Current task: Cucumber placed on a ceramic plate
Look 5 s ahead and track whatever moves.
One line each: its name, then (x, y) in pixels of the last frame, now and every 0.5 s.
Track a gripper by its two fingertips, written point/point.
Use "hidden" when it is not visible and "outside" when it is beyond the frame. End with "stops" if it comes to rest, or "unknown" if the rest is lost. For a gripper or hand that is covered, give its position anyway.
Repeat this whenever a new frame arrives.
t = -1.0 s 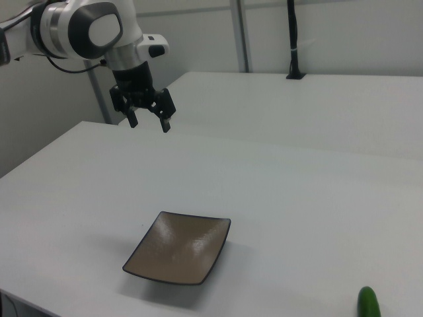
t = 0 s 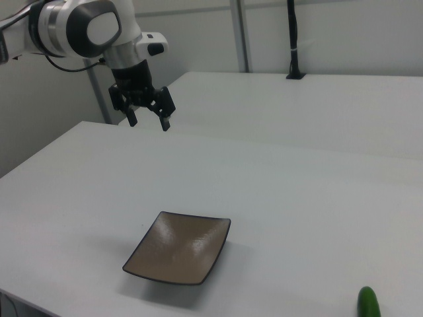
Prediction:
green cucumber: (370, 316) (370, 316) (370, 316) (370, 316) (370, 316) (370, 316) (370, 316) (370, 316) (357, 302) (324, 265) (291, 228)
gripper: (166, 130)/(136, 126) (173, 136)/(137, 137) (200, 145)/(163, 144) (267, 160)/(226, 160) (321, 210)/(277, 208) (359, 273)/(312, 269) (389, 313)/(341, 311) outside outside (375, 309)/(351, 308) (309, 237)/(287, 236)

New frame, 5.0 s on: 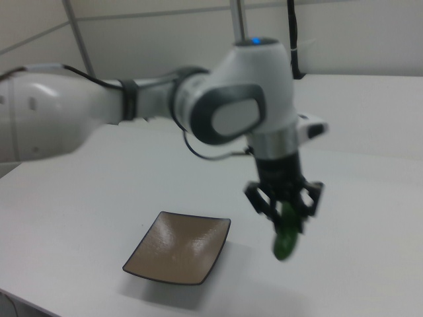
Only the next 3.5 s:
green cucumber: (288, 225) (233, 204) (179, 184) (168, 211) (175, 236) (181, 245) stops
gripper: (303, 232)/(282, 231) (232, 189)/(212, 187) (183, 183)/(167, 180) (175, 218)/(160, 214) (184, 245)/(168, 241) (191, 253)/(176, 250) (201, 243)/(169, 237) (189, 164)/(156, 161)

